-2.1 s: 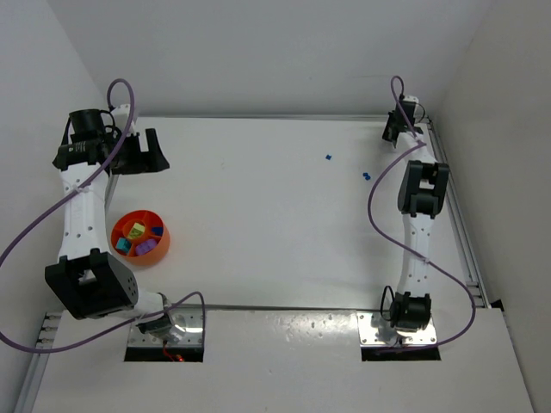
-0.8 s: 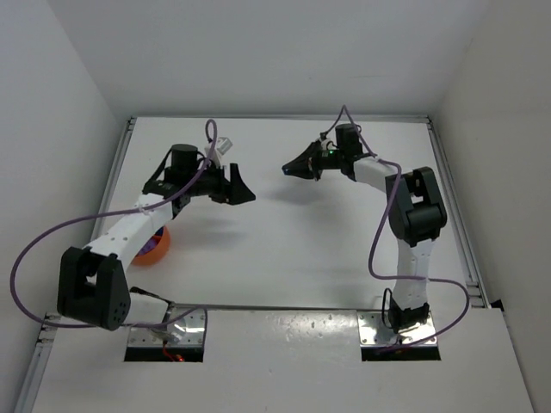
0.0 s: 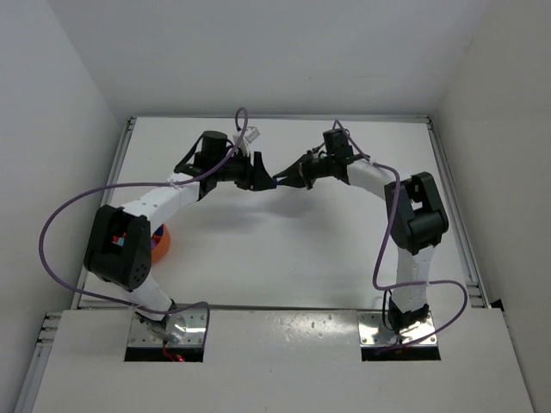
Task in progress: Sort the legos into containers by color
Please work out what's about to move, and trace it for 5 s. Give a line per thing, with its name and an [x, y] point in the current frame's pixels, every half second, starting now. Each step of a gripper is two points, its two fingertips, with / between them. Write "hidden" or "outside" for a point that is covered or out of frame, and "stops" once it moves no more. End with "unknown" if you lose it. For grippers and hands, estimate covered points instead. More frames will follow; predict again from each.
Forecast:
robot's left gripper: [268, 182]/[277, 185] [276, 177]/[283, 180] [274, 180]/[283, 184] [275, 182]/[281, 184] [274, 182]/[281, 185] [274, 181]/[277, 182] [274, 180]/[275, 181] [240, 171]/[241, 171] [170, 210]/[171, 211] [155, 218]/[156, 219] [152, 216]/[153, 217]
robot's right gripper: [274, 179]/[276, 182] [274, 185]/[275, 189] [273, 185]/[275, 189] [274, 184]/[275, 188] [274, 180]/[275, 184] [274, 180]/[275, 183] [273, 178]/[275, 184] [289, 163]/[297, 187] [316, 164]/[338, 165] [320, 169]/[343, 168] [322, 169]/[346, 167]

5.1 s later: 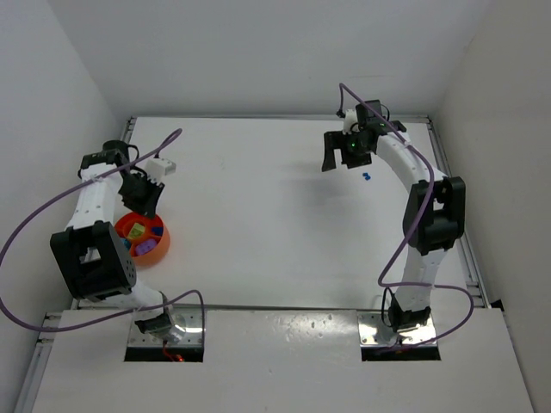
small blue lego: hidden hidden [328, 157] [328, 157] hidden hidden [318, 169] [294, 171] [268, 179] [262, 189] [261, 191]
robot's left gripper: [151, 216]/[154, 218] [150, 212]/[156, 216] [148, 156]/[174, 159] [136, 150]/[165, 142] [135, 153]/[162, 143] [135, 152]/[163, 142] [146, 155]/[172, 149] [188, 196]/[208, 194] [216, 185]/[233, 186] [244, 185]/[257, 185] [256, 185]/[267, 185]
robot's right gripper: [324, 169]/[348, 167] [330, 168]/[353, 165] [336, 155]/[345, 154] [324, 154]/[340, 157] [323, 159]/[338, 163] [326, 156]/[336, 159] [330, 156]/[330, 156] [288, 170]/[289, 171] [266, 175]/[266, 177] [262, 189]/[263, 191] [260, 190]/[261, 192]

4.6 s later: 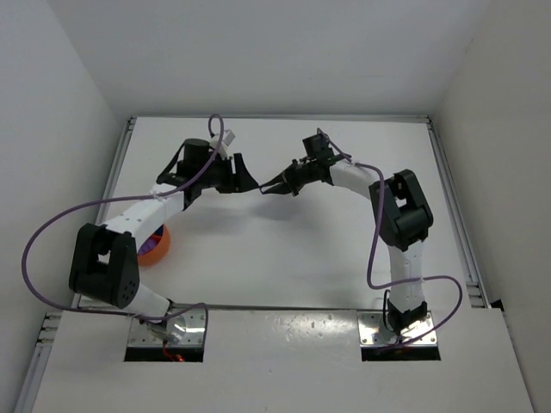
small blue lego: [262, 190] [261, 191] hidden [260, 195] [260, 195] hidden hidden hidden hidden hidden [153, 230]
robot's left gripper: [246, 184]/[258, 185] [256, 185]/[267, 185] [256, 191]/[266, 191] [257, 190]/[266, 190] [259, 190]/[263, 190] [251, 192]/[254, 192] [176, 190]/[180, 190] [157, 216]/[161, 217] [152, 220]/[159, 221] [149, 208]/[163, 211] [159, 184]/[175, 186]
robot's right gripper: [262, 190]/[263, 192] [260, 190]/[261, 192] [257, 184]/[258, 186] [258, 193]/[259, 195] [258, 193]/[258, 195] [258, 176]/[266, 200] [304, 176]/[315, 192] [322, 176]/[341, 183] [326, 177]/[346, 183] [341, 174]/[360, 181] [362, 170]/[374, 171]

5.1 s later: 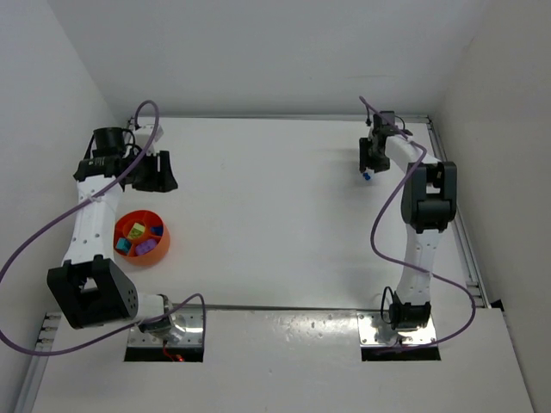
small blue lego: [365, 175] [365, 175] [365, 175] [359, 175] [312, 178] [274, 190] [269, 196] hidden hidden hidden hidden
robot's left gripper: [161, 183]/[177, 185] [165, 179]/[181, 180] [165, 179]/[181, 180] [167, 179]/[182, 179] [207, 194]/[218, 196] [250, 194]/[258, 195] [261, 191]/[268, 192] [262, 194]/[269, 195] [263, 194]/[267, 194] [262, 191]/[266, 191] [258, 189]/[260, 189]
robot's right gripper: [363, 171]/[375, 171] [364, 170]/[375, 169] [361, 172]/[370, 172] [364, 173]/[365, 172] [307, 175]/[308, 176] [267, 188]/[268, 190] [267, 197]/[268, 198] [264, 195]/[265, 197] [260, 190]/[261, 192] [260, 190]/[260, 191] [258, 185]/[262, 195]

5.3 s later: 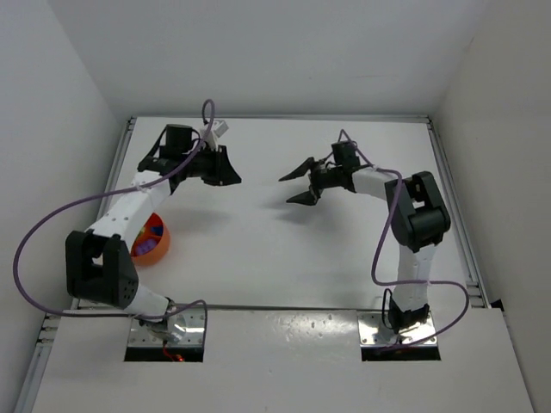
robot's left gripper: [239, 179]/[241, 179] [197, 207]/[199, 208] [159, 223]/[161, 224] [151, 226]/[155, 228] [148, 214]/[159, 220] [163, 173]/[176, 177] [170, 174]/[183, 177] [170, 175]/[183, 178] [171, 175]/[183, 179] [170, 175]/[183, 178] [176, 184]/[188, 187]
robot's right gripper: [281, 181]/[287, 200] [339, 150]/[354, 152] [344, 162]/[359, 163] [345, 163]/[362, 163] [348, 164]/[364, 164] [363, 178]/[376, 177] [366, 177]/[376, 174] [366, 175]/[373, 172] [367, 177]/[374, 175] [366, 179]/[373, 177] [365, 181]/[368, 180]

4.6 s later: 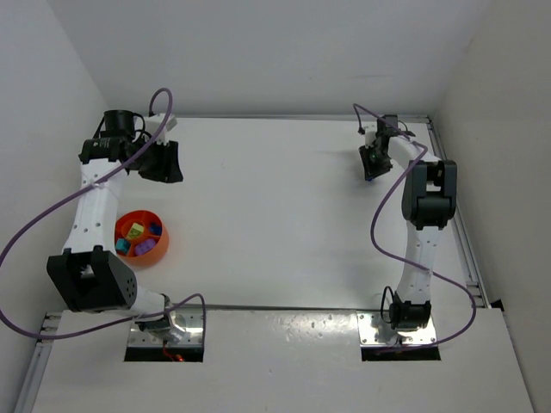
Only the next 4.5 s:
small blue lego: [370, 179] hidden hidden hidden [270, 187] hidden hidden hidden hidden [156, 229]
robot's left gripper: [170, 175]/[183, 178] [179, 188]/[191, 191] [220, 190]/[228, 191] [252, 194]/[260, 194] [265, 183]/[272, 183] [270, 187]/[274, 187] [254, 182]/[256, 182] [174, 213]/[176, 214] [149, 224]/[151, 225] [145, 219]/[154, 223]
robot's right gripper: [366, 179]/[372, 178] [362, 183]/[365, 182] [296, 176]/[297, 178] [274, 178]/[275, 181] [268, 185]/[270, 188] [265, 184]/[266, 187] [278, 181]/[284, 197] [316, 158]/[330, 161] [320, 163]/[336, 165] [320, 163]/[338, 165]

